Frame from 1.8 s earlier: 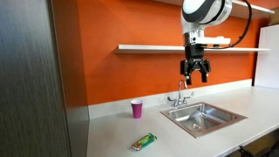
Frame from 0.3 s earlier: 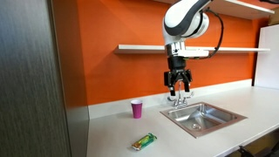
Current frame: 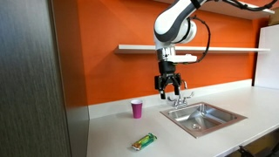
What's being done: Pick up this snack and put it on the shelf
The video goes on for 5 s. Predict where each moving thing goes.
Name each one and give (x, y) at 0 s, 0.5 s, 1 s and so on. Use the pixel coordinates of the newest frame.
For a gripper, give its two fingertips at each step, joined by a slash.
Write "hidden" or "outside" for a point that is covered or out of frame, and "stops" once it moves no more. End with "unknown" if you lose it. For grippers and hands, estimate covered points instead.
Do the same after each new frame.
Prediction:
gripper: (176, 95)/(164, 99) (167, 100)/(156, 104) (165, 108)/(153, 112) (159, 115)/(147, 119) (155, 121)/(143, 126) (152, 125)/(140, 131) (151, 128)/(139, 134) (151, 130)/(138, 136) (151, 130)/(138, 136) (149, 129)/(136, 135) (149, 131)/(135, 136)

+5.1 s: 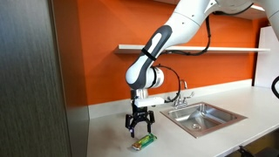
gripper: (148, 132)/(134, 137) (146, 135)/(129, 137) (145, 138)/(128, 137) (148, 144)/(130, 141) (149, 148)/(132, 143) (151, 146)/(135, 141) (153, 144)/(137, 139) (153, 143)/(137, 138) stops

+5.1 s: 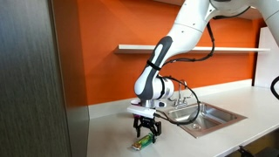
green snack bar: (144, 142) (144, 142) (143, 142) (141, 140) (140, 135) (143, 131) (146, 127) (151, 124) (155, 122) (155, 118) (156, 111)
gripper: (154, 142)/(139, 137) (150, 143)/(141, 140) (149, 143)/(142, 141) (147, 141)/(140, 139) (146, 135)/(139, 133) (146, 129)/(138, 127) (151, 127)/(142, 127) (156, 124)/(148, 126) (159, 122)/(151, 124) (158, 118)/(151, 120) (158, 110)/(151, 112)

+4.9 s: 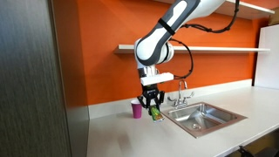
green snack bar: (155, 113) (159, 106) (162, 98) (166, 90) (167, 82) (164, 71) (161, 61) (159, 52) (157, 44) (156, 39) (154, 40)
gripper: (158, 112)/(151, 115) (160, 103)/(153, 105) (165, 95)/(158, 98) (168, 89)/(161, 91) (169, 81)/(162, 83) (166, 70)/(159, 72) (163, 60)/(157, 62) (160, 50)/(153, 52) (157, 42)/(151, 44) (157, 39)/(152, 40) (155, 39)/(150, 41)

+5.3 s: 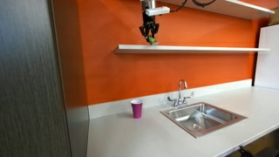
gripper: (153, 40)/(148, 42) (151, 39)/(146, 40) (150, 39)/(145, 40) (151, 43)/(146, 44) (152, 43)/(146, 45) (153, 42)/(144, 45) (153, 42)/(144, 45) (153, 43)/(143, 46) (151, 36)/(139, 39) (152, 36)/(139, 39) (156, 47)/(142, 51)

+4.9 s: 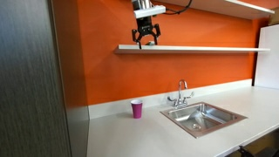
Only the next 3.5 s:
gripper: (156, 45)/(141, 49) (163, 66)/(148, 71) (178, 88)/(164, 94) (196, 96)/(183, 102) (210, 99)/(197, 104) (218, 100)/(205, 104) stops

